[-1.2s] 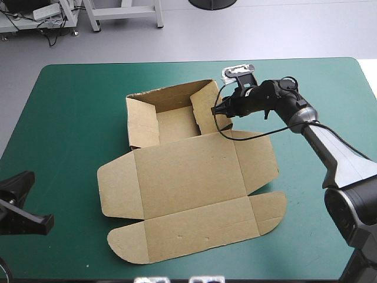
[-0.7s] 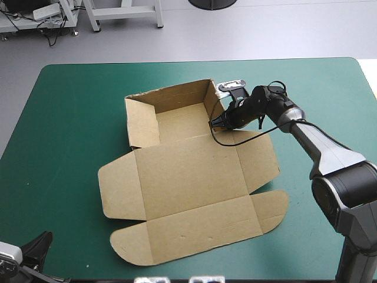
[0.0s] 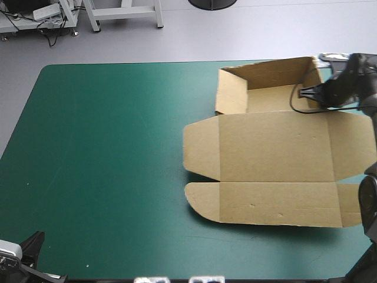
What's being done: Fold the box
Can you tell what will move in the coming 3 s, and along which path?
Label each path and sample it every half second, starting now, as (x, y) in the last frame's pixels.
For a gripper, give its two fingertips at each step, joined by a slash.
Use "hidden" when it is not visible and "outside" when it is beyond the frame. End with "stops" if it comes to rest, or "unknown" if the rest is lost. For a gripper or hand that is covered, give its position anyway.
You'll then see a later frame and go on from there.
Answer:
brown cardboard box: (283, 146) (323, 171) (332, 177) stops
left gripper: (39, 232)/(44, 233) (39, 232)/(44, 233) (40, 232)/(45, 233) (39, 232)/(45, 233) (39, 231)/(45, 232) (51, 232)/(56, 233) (70, 232)/(75, 233)
right gripper: (310, 101)/(314, 101) outside outside outside (336, 157)/(339, 150) (317, 208)/(322, 207) (325, 222)/(330, 221)

